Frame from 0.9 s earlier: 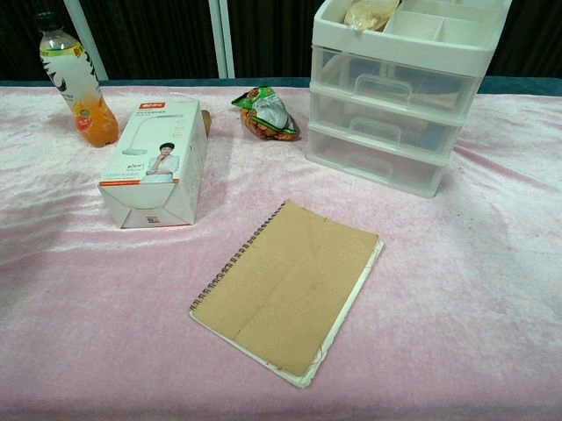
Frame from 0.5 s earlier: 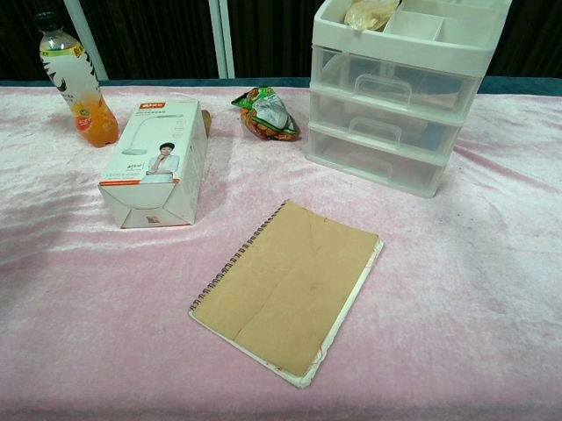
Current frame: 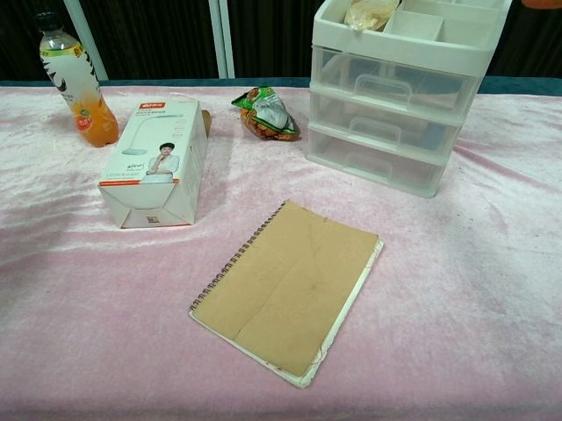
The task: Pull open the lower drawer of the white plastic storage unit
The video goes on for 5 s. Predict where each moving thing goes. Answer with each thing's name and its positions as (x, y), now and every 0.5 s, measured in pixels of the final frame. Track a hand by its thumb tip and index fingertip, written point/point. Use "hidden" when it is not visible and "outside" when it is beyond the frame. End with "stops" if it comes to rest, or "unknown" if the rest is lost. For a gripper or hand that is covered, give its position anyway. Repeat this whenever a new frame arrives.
clear plastic drawer: (395, 81) (395, 81) (395, 81) (395, 81) (395, 81) (395, 81) (395, 81) (392, 81) (386, 83) (377, 87) (368, 93)
five-fingered robot hand: (523, 2)/(518, 0) (515, 15)/(505, 0) (456, 99)/(457, 22) (381, 169)/(369, 109) (362, 151)/(363, 99) (352, 138)/(360, 92) (348, 133)/(358, 91) (343, 133)/(354, 91) (334, 139)/(343, 96) (322, 149)/(329, 101) (310, 166)/(316, 112)

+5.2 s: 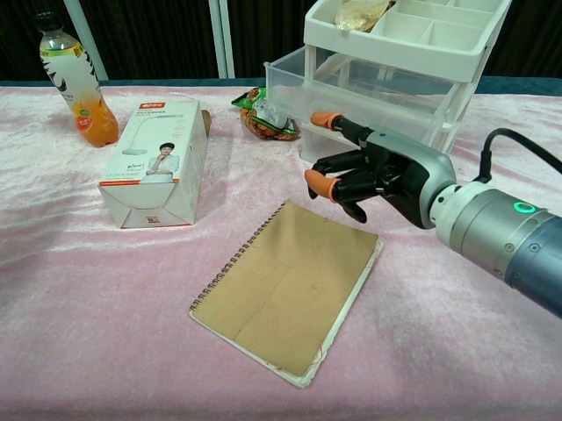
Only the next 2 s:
clear plastic drawer: (364, 96) (361, 102) (362, 110) stops
five-fingered robot hand: (306, 175)/(312, 118) (310, 204)/(311, 145) (323, 246)/(318, 187) (414, 263)/(395, 203) outside

